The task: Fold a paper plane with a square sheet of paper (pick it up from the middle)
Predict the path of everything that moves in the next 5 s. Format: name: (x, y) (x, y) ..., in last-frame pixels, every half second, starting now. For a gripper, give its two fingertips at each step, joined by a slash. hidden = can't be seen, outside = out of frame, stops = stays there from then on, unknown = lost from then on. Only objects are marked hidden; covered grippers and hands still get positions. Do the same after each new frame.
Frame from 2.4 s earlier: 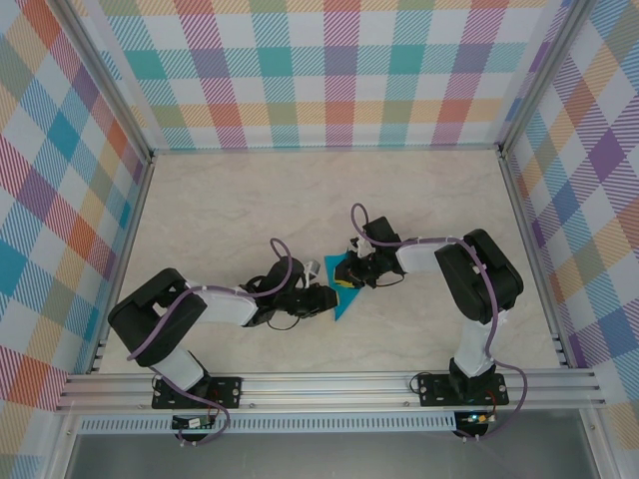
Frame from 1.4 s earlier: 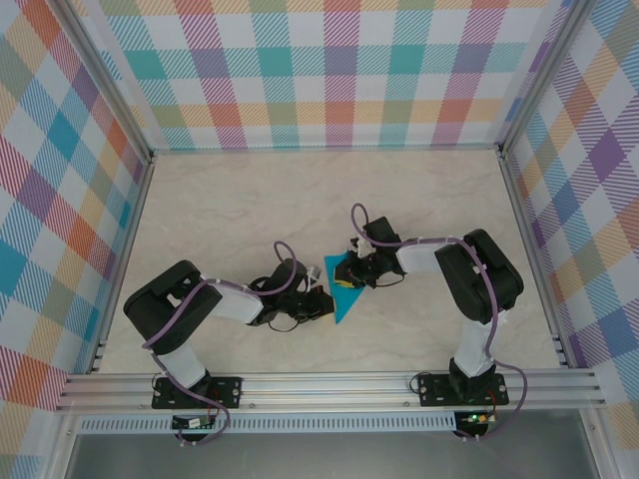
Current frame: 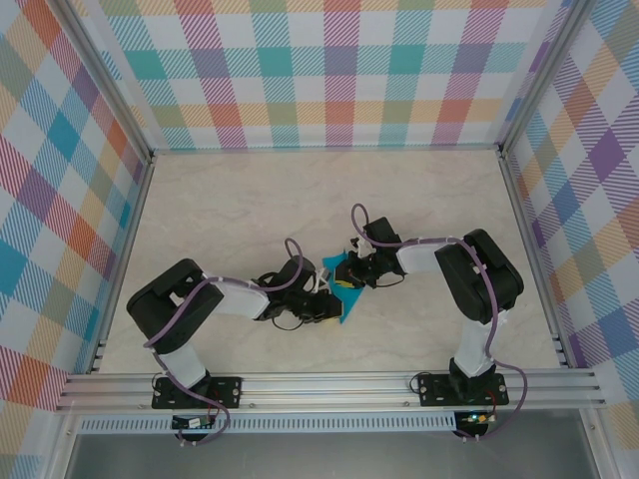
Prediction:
robot's left gripper: (339, 315)/(343, 314) (318, 296)/(324, 294) (330, 296)/(335, 294) (343, 296)/(347, 294) (344, 304)/(348, 302) (345, 308)/(349, 306) (347, 312)/(350, 311) (346, 317)/(349, 316) (339, 317)/(343, 316) (348, 310)/(353, 309) (344, 317)/(348, 316)

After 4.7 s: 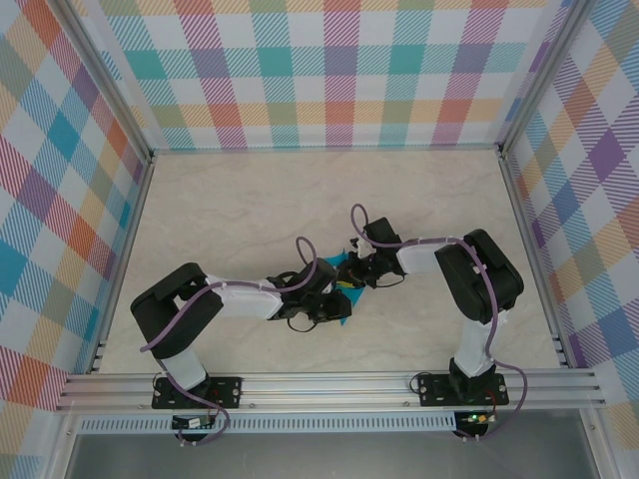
robot's left gripper: (345, 314)/(350, 313) (343, 318)/(347, 317) (316, 323)/(320, 322) (314, 308)/(318, 307) (337, 298)/(337, 298) stops
robot's right gripper: (335, 282)/(337, 284) (335, 282)/(337, 284) (334, 282)/(336, 283) (334, 284)/(337, 286) (334, 284)/(337, 287) (335, 284)/(338, 287) (345, 273)/(350, 276) (338, 284)/(338, 284) (342, 287)/(342, 287) (353, 271)/(354, 272) (358, 264)/(359, 264)

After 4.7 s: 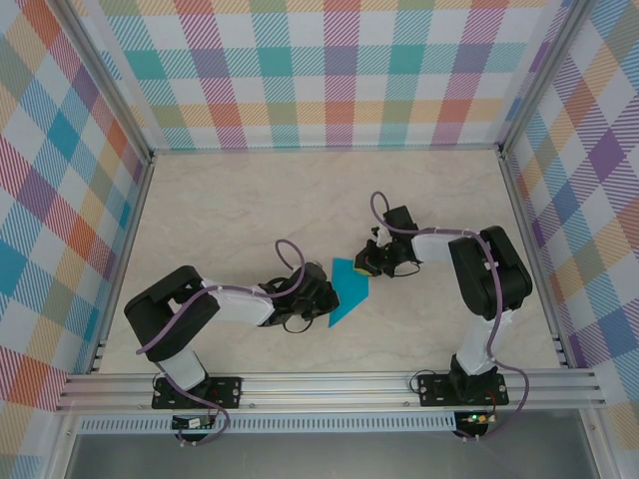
robot's right gripper: (356, 267)/(357, 268) (367, 252)/(368, 252) (350, 254)/(352, 255) (353, 266)/(354, 267) (357, 249)/(359, 250) (341, 281)/(343, 282) stops

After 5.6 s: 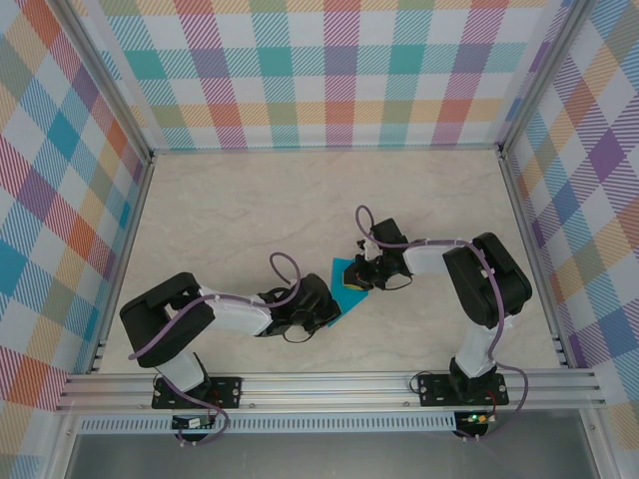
robot's left gripper: (338, 313)/(338, 313) (329, 321)/(330, 321) (333, 312)/(334, 312) (327, 323)/(328, 322) (329, 311)/(330, 311) (335, 308)/(335, 308) stops
robot's right gripper: (343, 284)/(345, 285) (343, 284)/(345, 285) (343, 284)/(345, 285) (343, 284)/(346, 285) (343, 284)/(346, 285) (345, 282)/(347, 283) (342, 291)/(342, 291) (342, 293)/(342, 293) (357, 265)/(358, 266) (367, 253)/(370, 254) (367, 240)/(378, 247)

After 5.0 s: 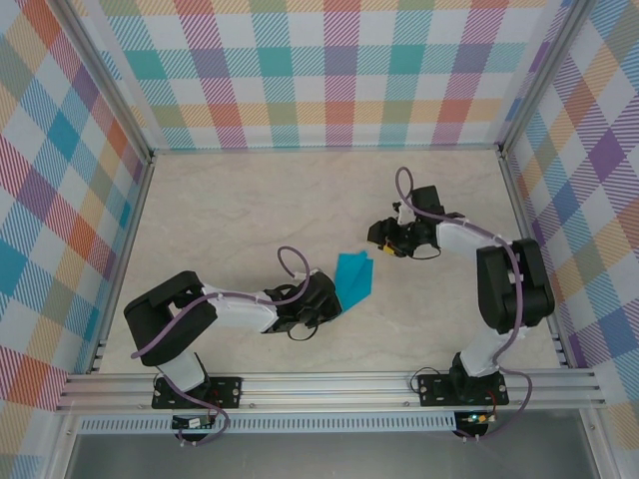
robot's left gripper: (337, 308)/(337, 308) (336, 313)/(336, 313) (326, 299)/(326, 299) (330, 292)/(334, 291) (330, 292)/(334, 290) (331, 294)/(336, 292) stops
robot's right gripper: (367, 240)/(378, 247) (370, 260)/(391, 270) (370, 290)/(389, 302) (361, 290)/(378, 303) (357, 286)/(373, 300) (354, 284)/(370, 298) (354, 283)/(370, 297) (356, 281)/(373, 295) (356, 281)/(372, 295) (353, 277)/(369, 289) (356, 282)/(372, 293)

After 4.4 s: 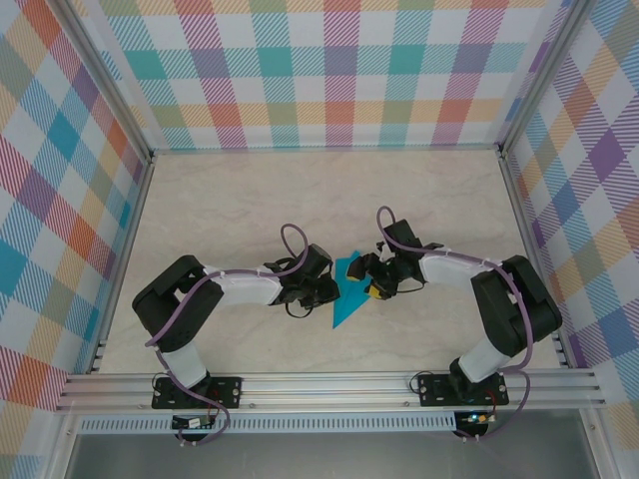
blue folded paper: (350, 284) (350, 284) (349, 284) (348, 283) (347, 283) (345, 278) (353, 261) (350, 282) (332, 285) stops
robot's left gripper: (332, 297)/(336, 295) (332, 297)/(336, 295) (332, 297)/(335, 295) (332, 296)/(335, 295) (332, 296)/(335, 295) (327, 296)/(330, 294) (296, 291)/(302, 289) (253, 300)/(265, 293) (254, 305)/(268, 297) (280, 303)/(293, 295) (293, 298)/(306, 289)
robot's right gripper: (349, 277)/(365, 290) (356, 282)/(373, 292) (345, 284)/(361, 292) (341, 281)/(358, 291) (342, 281)/(354, 288) (344, 278)/(345, 278) (360, 251)/(361, 251) (331, 282)/(338, 278) (320, 270)/(339, 268) (332, 290)/(337, 291) (339, 292)/(343, 294)

